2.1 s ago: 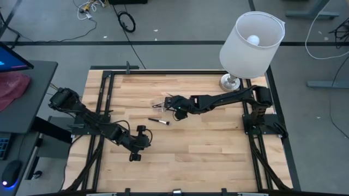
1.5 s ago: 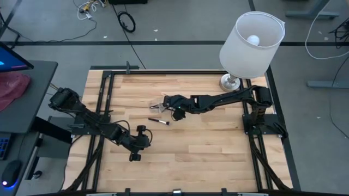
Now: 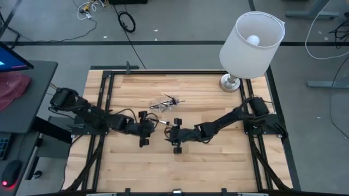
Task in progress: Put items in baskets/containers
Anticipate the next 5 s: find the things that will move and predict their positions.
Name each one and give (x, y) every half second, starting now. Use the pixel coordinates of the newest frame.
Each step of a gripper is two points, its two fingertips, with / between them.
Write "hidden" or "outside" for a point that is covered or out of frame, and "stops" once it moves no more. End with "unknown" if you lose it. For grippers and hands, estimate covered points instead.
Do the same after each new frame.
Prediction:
black makeup brush with silver ferrule: (159, 121) (159, 121) (159, 121) (158, 121) (172, 115) (177, 104) (179, 95) (179, 95) (177, 97) stops
robot's left gripper: (154, 125)/(154, 131) (154, 120)/(155, 126) (154, 120)/(155, 125) (154, 124)/(154, 129) (146, 135)/(146, 140) (146, 136)/(145, 142) (146, 136)/(145, 141) stops
robot's right gripper: (164, 139)/(164, 133) (161, 128)/(162, 122) (161, 125)/(163, 118) (163, 124)/(163, 122) (175, 120)/(175, 118) (185, 105)/(185, 103) (184, 93)/(183, 92) (185, 91)/(184, 90) (183, 94)/(181, 94) (181, 96)/(178, 96) (176, 94)/(173, 92)

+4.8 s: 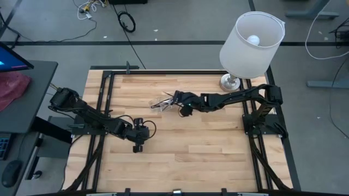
robot's left gripper: (147, 134)/(147, 139) (148, 129)/(148, 135) (131, 104)/(132, 110) (126, 101)/(128, 107) (130, 104)/(132, 110) (134, 106)/(135, 112) (136, 110)/(137, 116) stops
robot's right gripper: (180, 96)/(176, 95) (178, 88)/(177, 86) (190, 104)/(191, 99) (207, 113)/(207, 108) (215, 112)/(215, 108) stops

